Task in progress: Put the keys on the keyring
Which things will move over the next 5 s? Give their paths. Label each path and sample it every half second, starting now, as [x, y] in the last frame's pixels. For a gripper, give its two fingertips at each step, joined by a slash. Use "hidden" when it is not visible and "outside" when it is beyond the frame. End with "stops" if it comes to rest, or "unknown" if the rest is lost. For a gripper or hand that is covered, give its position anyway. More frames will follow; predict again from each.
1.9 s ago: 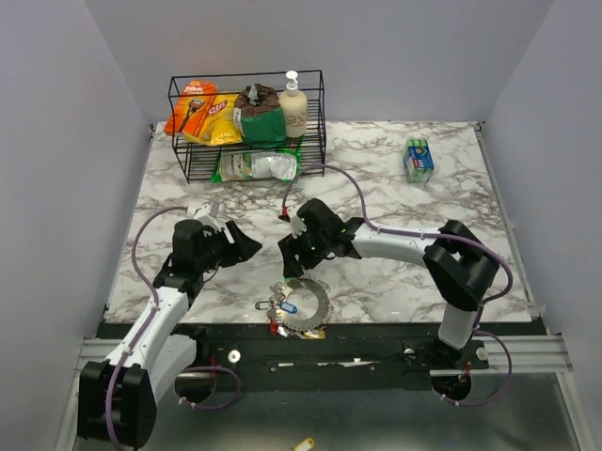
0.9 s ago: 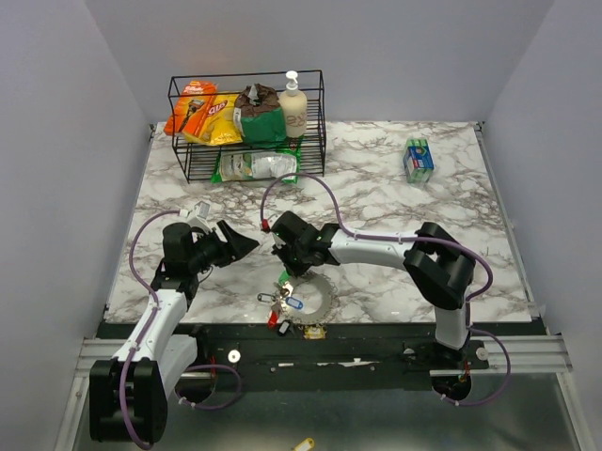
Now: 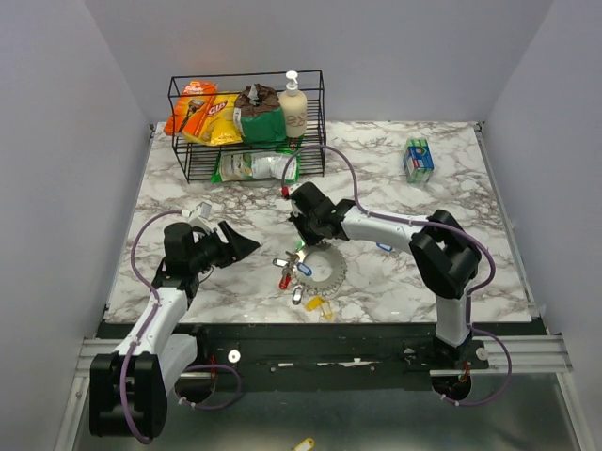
robot's left gripper: [245, 248]/[258, 242] [255, 250]/[269, 247] [268, 252]/[283, 251] [273, 257]/[288, 257] [279, 262]/[293, 264] [291, 266]/[303, 270] [294, 282]/[302, 284] [298, 284]/[304, 284] [297, 287]/[303, 288] [301, 286]/[303, 286] [299, 284]/[299, 284]
robot's right gripper: [306, 238]/[306, 238] [301, 237]/[313, 230] [310, 240]/[330, 230] [319, 255]/[338, 246] [319, 256]/[338, 246] [308, 264]/[324, 251] [306, 266]/[320, 253] [309, 260]/[326, 249] stops

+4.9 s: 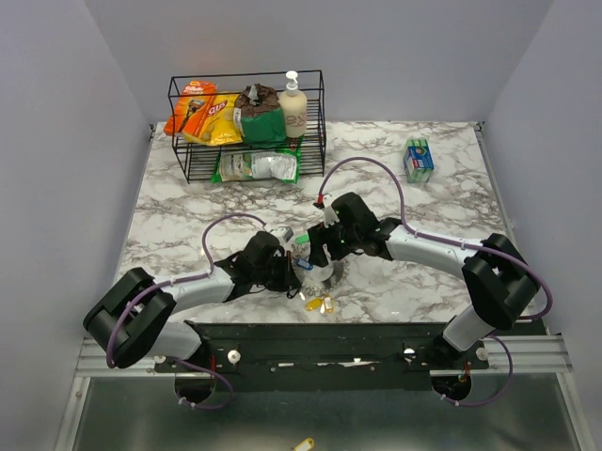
large metal keyring with tagged keys: [318, 268] [315, 267] [307, 274] [293, 290] [295, 285] [303, 288] [304, 290] [300, 293] [298, 279] [298, 270] [305, 268]
robot's left gripper: [301, 285]/[301, 285] [296, 275]/[296, 275] [293, 264]/[293, 264] [291, 267]/[291, 267] [295, 270]/[295, 270] [300, 269]/[300, 269] [300, 269]/[300, 269] [300, 270]/[300, 270] [292, 245]/[301, 258] [275, 210]/[288, 227] [290, 226]/[294, 243]
robot's right gripper: [309, 261]/[327, 251] [304, 263]/[319, 250] [302, 266]/[308, 247] [310, 275]/[308, 254] [305, 273]/[302, 260] [301, 273]/[298, 261] [300, 272]/[298, 265] [300, 269]/[300, 269] [299, 258]/[299, 258] [295, 248]/[295, 248] [308, 240]/[308, 240]

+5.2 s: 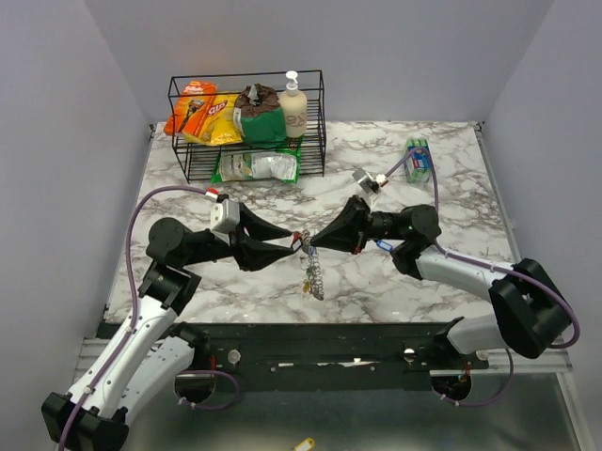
robot's left gripper: [291, 233]/[294, 248] [299, 233]/[301, 240] [310, 240]/[311, 246] [315, 241]/[315, 241] [312, 236]/[312, 236] [306, 239]/[306, 239] [303, 244]/[303, 244] [304, 247]/[304, 247] [304, 247]/[304, 247] [305, 241]/[306, 244] [304, 213]/[311, 230]
robot's right gripper: [311, 241]/[311, 241] [313, 243]/[313, 243] [313, 242]/[313, 242] [315, 240]/[315, 240] [323, 244]/[314, 229] [322, 233]/[316, 213] [311, 243]/[310, 226] [307, 245]/[306, 228] [304, 242]/[304, 242] [306, 241]/[306, 241] [313, 237]/[313, 237]

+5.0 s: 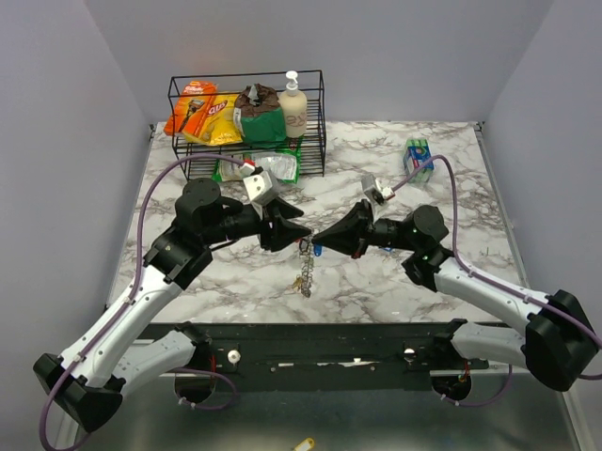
large metal keyring with tagged keys: [307, 266] [318, 265] [327, 267] [329, 266] [329, 266] [330, 263] [324, 261] [318, 258] [312, 265] [312, 271] [311, 272]
robot's left gripper: [304, 213]/[311, 230] [312, 222]/[314, 239] [320, 234]/[320, 247] [320, 234]/[321, 242] [325, 237]/[325, 243] [327, 241]/[327, 241] [322, 238]/[322, 238] [312, 240]/[312, 240] [309, 246]/[309, 246] [315, 254]/[315, 254] [318, 255]/[318, 255]
robot's right gripper: [313, 237]/[313, 237] [327, 237]/[327, 237] [327, 238]/[327, 238] [328, 238]/[328, 238] [328, 238]/[328, 238] [329, 238]/[329, 238] [329, 249]/[329, 230] [330, 251]/[335, 221] [325, 254]/[328, 228] [321, 259]/[320, 239] [318, 256]/[317, 250]

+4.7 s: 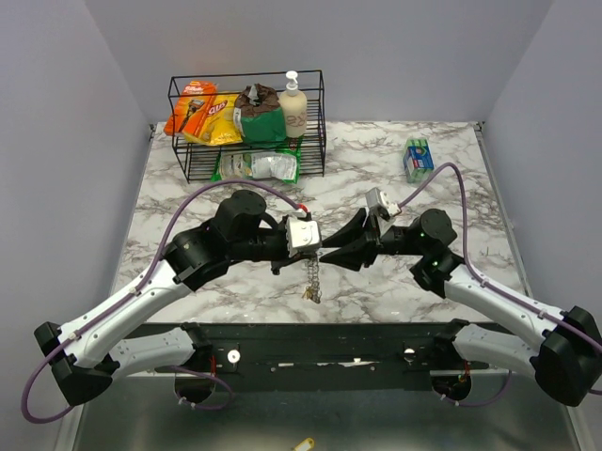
large metal keyring with tagged keys: [312, 272] [310, 272] [318, 278] [331, 277] [333, 280] [332, 279] [322, 263] [313, 247] [308, 259] [311, 266] [316, 270]
robot's left gripper: [317, 255]/[317, 255] [318, 255]/[318, 255] [315, 243]/[318, 258] [314, 238]/[315, 255] [327, 249]/[326, 261] [330, 250]/[330, 254] [326, 248]/[326, 248] [315, 236]/[315, 236] [308, 241]/[308, 241] [310, 251]/[310, 251] [313, 256]/[313, 256]
robot's right gripper: [320, 257]/[318, 244] [318, 253]/[318, 253] [320, 251]/[320, 251] [330, 253]/[330, 253] [331, 253]/[331, 253] [330, 250]/[330, 250] [327, 247]/[327, 247] [330, 249]/[332, 221] [329, 243]/[337, 216] [322, 253]/[324, 224] [324, 266]/[319, 240]

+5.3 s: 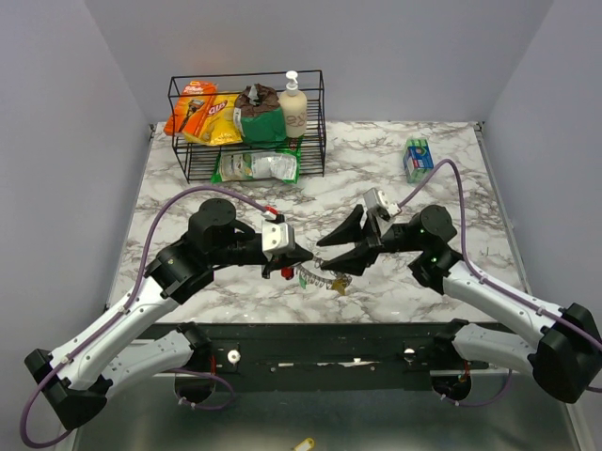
robot's left gripper: [314, 257]/[314, 257] [315, 259]/[315, 259] [315, 259]/[315, 259] [318, 245]/[319, 254] [318, 247]/[319, 256] [318, 250]/[318, 253] [317, 249]/[317, 253] [318, 252]/[318, 252] [313, 254]/[313, 254] [308, 256]/[308, 256] [308, 251]/[308, 251]
robot's right gripper: [321, 264]/[317, 243] [319, 255]/[318, 252] [319, 255]/[319, 255] [319, 256]/[319, 256] [318, 254]/[318, 254] [318, 253]/[318, 253] [318, 253]/[318, 253] [319, 251]/[319, 251] [323, 255]/[322, 230] [330, 233]/[341, 208] [358, 223]/[382, 222]

